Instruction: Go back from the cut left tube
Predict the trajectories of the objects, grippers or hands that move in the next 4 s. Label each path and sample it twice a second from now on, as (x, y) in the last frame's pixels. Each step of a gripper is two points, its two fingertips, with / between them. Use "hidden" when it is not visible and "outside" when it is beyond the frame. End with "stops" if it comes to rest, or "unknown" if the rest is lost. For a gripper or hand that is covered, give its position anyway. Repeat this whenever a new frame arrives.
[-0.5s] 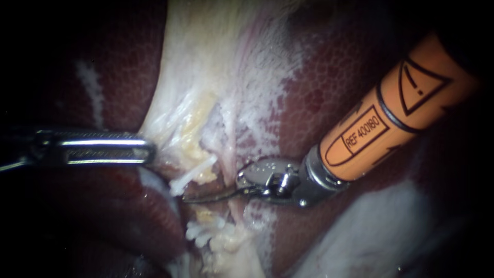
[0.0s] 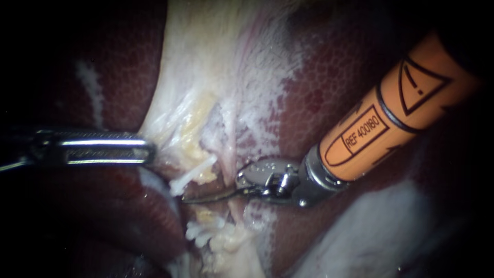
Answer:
pale gallbladder: (207, 85) (207, 85) (207, 85) (207, 84) (207, 83) (207, 83) (208, 82) (214, 80) (228, 78)
white surgical clip: (192, 175) (192, 175) (192, 175) (192, 175) (192, 173) (193, 172) (193, 171) (200, 168) (217, 164)
left gripper: (154, 147)/(153, 158) (154, 147)/(153, 158) (154, 147)/(153, 158) (154, 146)/(153, 157) (154, 143)/(152, 154) (155, 142)/(153, 153) (156, 141)/(154, 152) (164, 136)/(163, 147) (184, 129)/(183, 141)
right gripper (scissors): (182, 200)/(182, 202) (187, 199)/(192, 211) (192, 197)/(201, 221) (213, 188)/(228, 220) (256, 169)/(275, 205) (279, 148)/(296, 191) (293, 133)/(308, 182) (294, 131)/(309, 179) (295, 130)/(311, 178)

